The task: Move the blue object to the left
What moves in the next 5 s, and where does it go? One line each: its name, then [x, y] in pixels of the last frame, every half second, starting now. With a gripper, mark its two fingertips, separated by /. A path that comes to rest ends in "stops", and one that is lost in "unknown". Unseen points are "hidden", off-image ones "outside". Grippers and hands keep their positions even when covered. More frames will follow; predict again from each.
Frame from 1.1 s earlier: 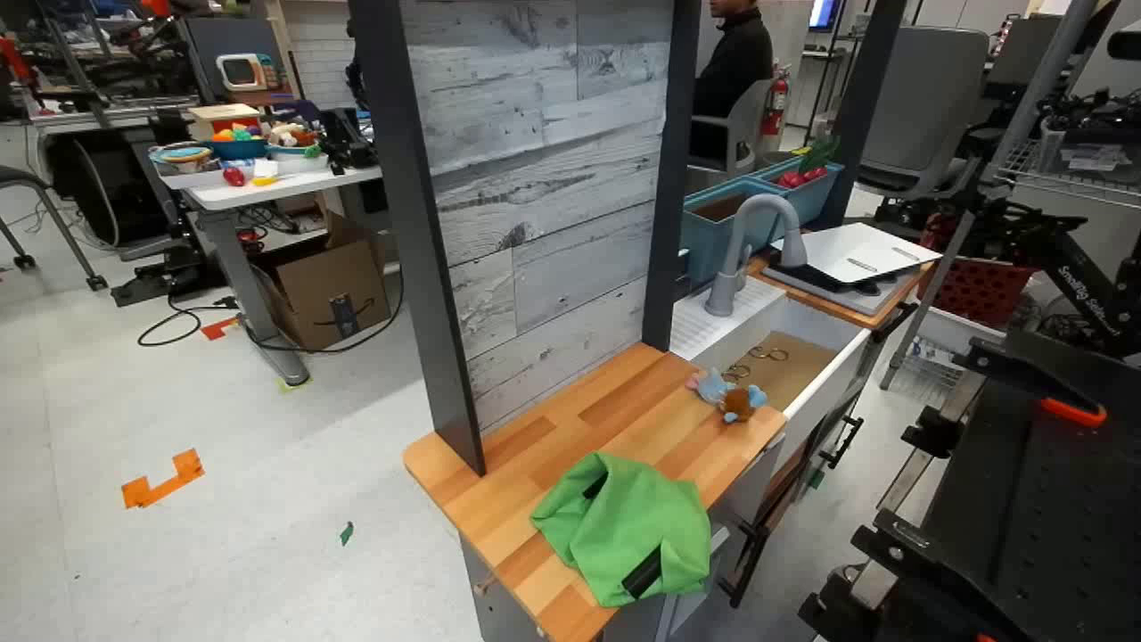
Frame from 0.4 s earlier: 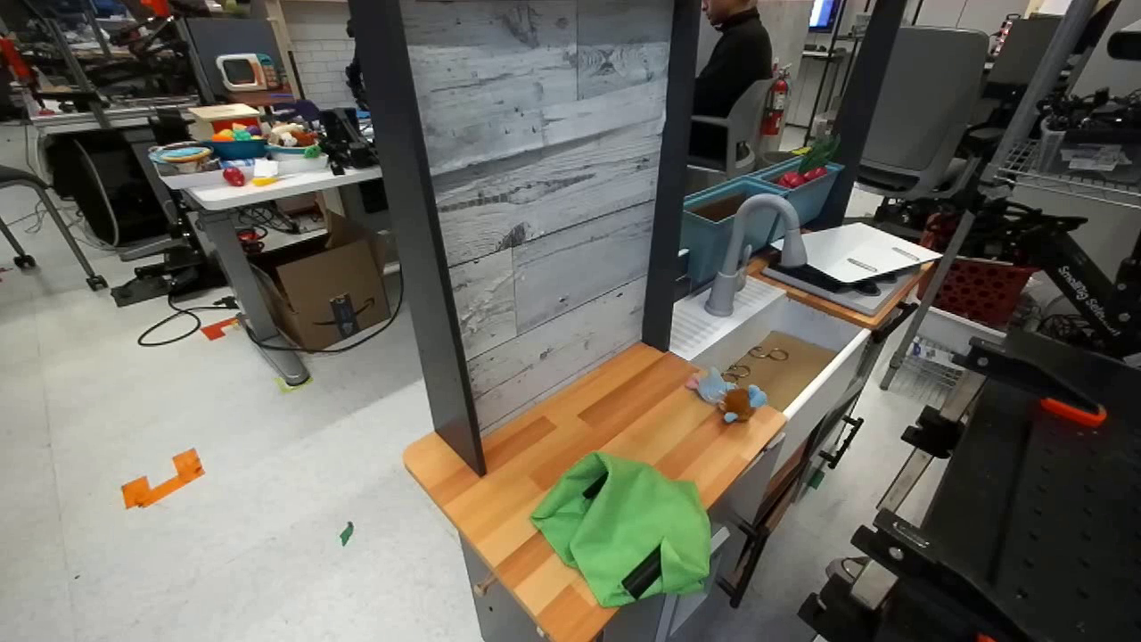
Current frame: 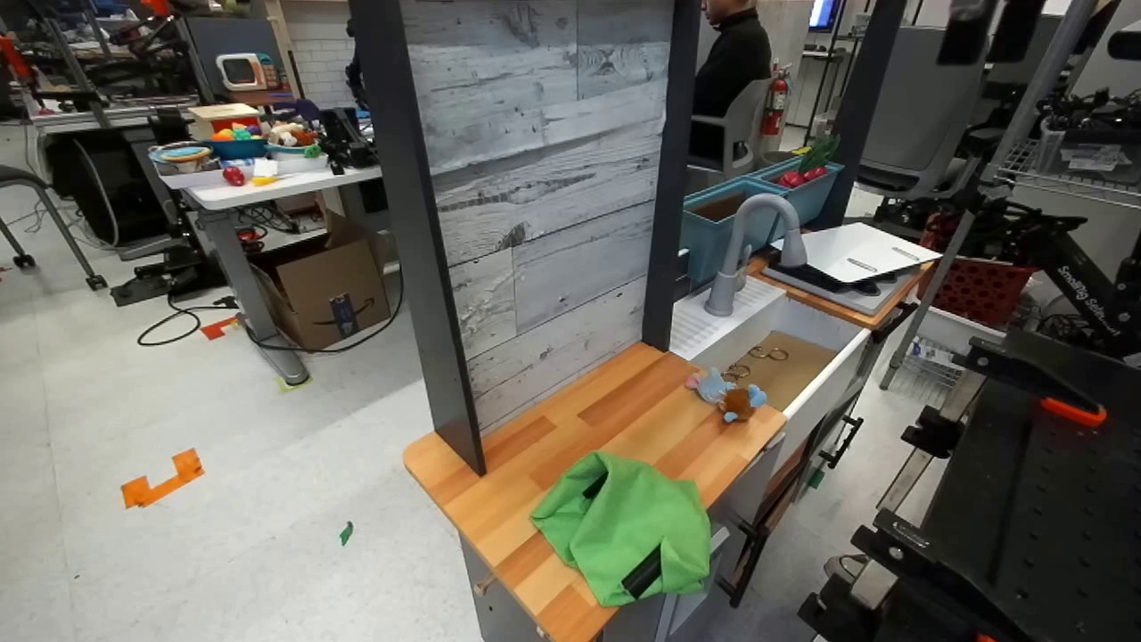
blue and brown plush toy: [727, 396] [727, 396] [727, 396] [727, 396] [727, 396] [727, 396] [727, 396] [729, 396] [704, 399] [644, 405] [608, 425]
black robot gripper: [956, 62]/[1009, 61] [843, 172]/[895, 159] [767, 252]/[818, 231] [717, 307]/[767, 280] [716, 322]/[765, 295] [705, 368]/[751, 338] [693, 394]/[730, 370] [694, 402]/[718, 383] [672, 402]/[691, 386] [612, 403]/[630, 387] [576, 424]/[596, 407]

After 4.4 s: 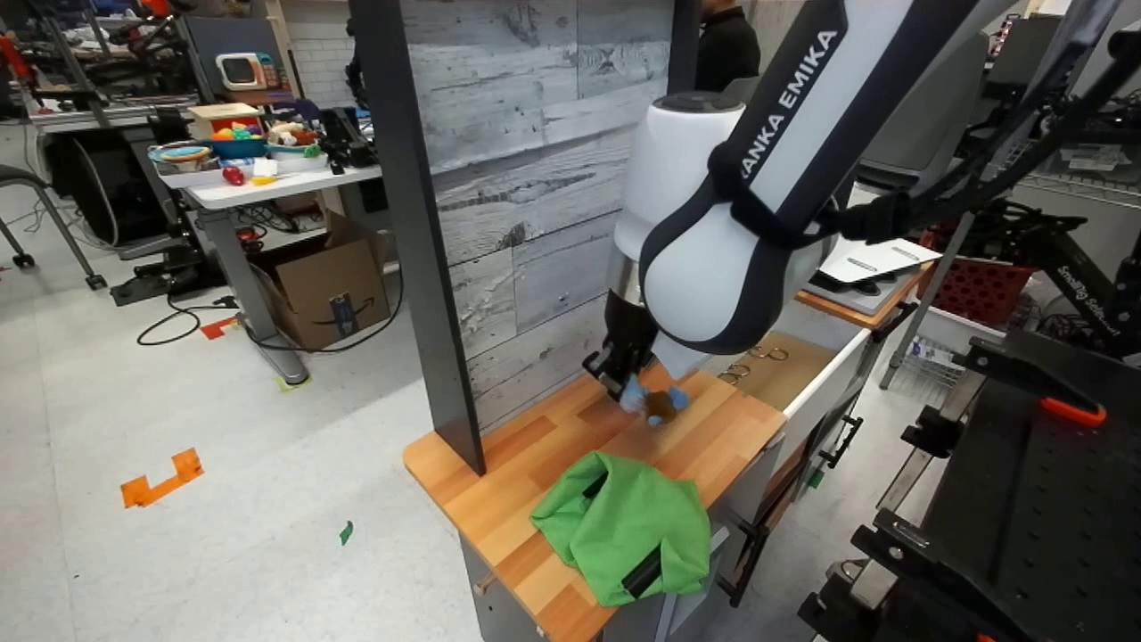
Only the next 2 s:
blue and brown plush toy: [651, 401] [615, 421] [580, 441] [555, 456] [553, 458]
black robot gripper: [619, 399]/[636, 383] [583, 420]/[602, 403] [548, 440]/[568, 422] [519, 450]/[552, 426] [506, 444]/[567, 407]

